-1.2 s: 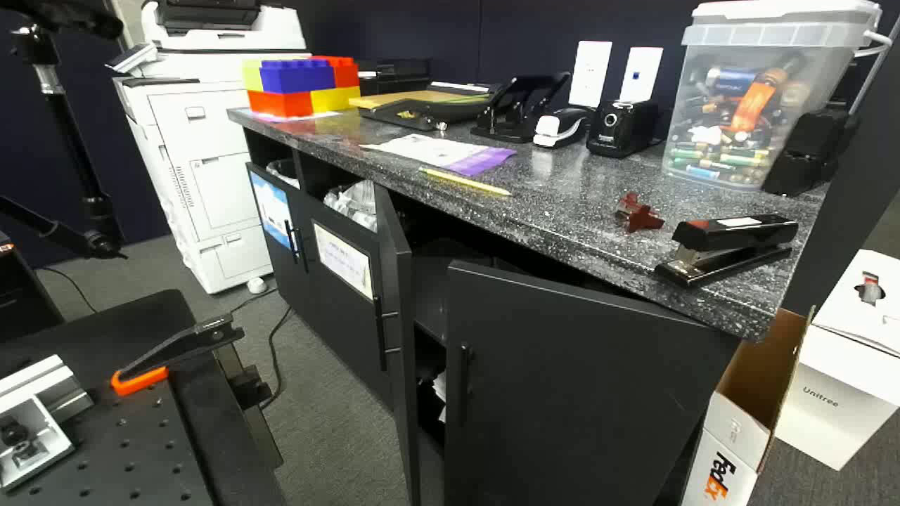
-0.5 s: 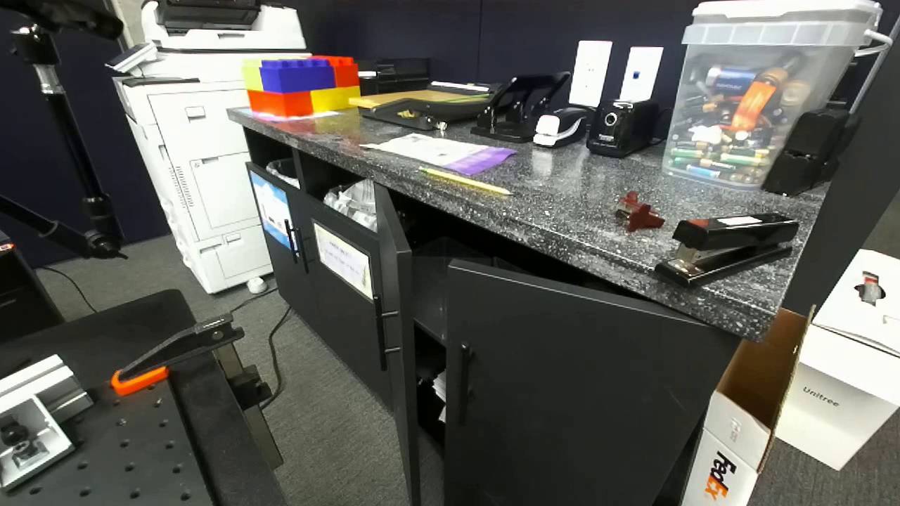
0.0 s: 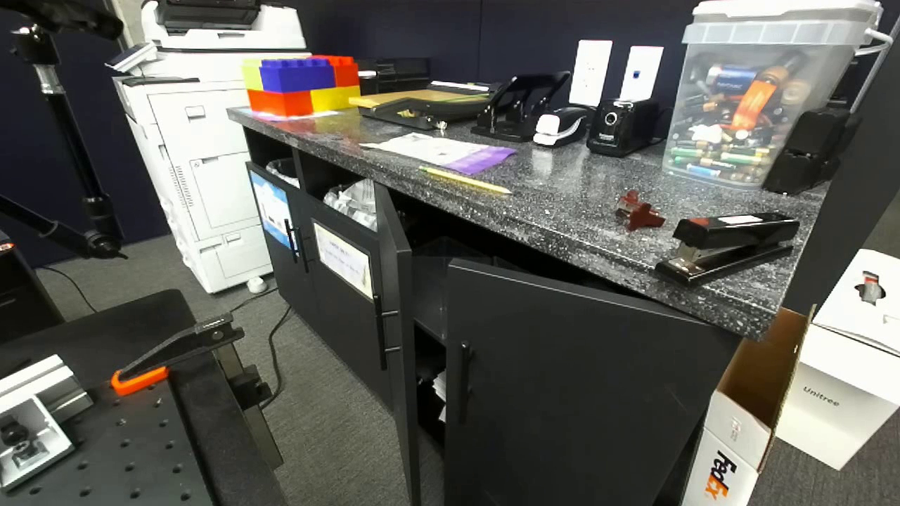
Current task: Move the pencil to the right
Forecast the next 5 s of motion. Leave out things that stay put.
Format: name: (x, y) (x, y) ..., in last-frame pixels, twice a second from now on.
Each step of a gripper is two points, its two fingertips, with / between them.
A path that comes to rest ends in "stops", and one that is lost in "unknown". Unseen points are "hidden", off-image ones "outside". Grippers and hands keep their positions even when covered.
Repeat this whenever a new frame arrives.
yellow pencil: (465, 179) (465, 179) (465, 179) (465, 179) (465, 179) (465, 179) (465, 177) (461, 167) (477, 120) (554, 71) (571, 131)
gripper: outside outside/(241, 10) (408, 105)/(389, 92) (459, 167)/(445, 148) (475, 177)/(469, 158) (480, 189)/(478, 170) (487, 183)/(487, 175) (488, 178)/(488, 176) (489, 120)/(489, 119) (596, 67)/(593, 66) (608, 131)/(604, 130)

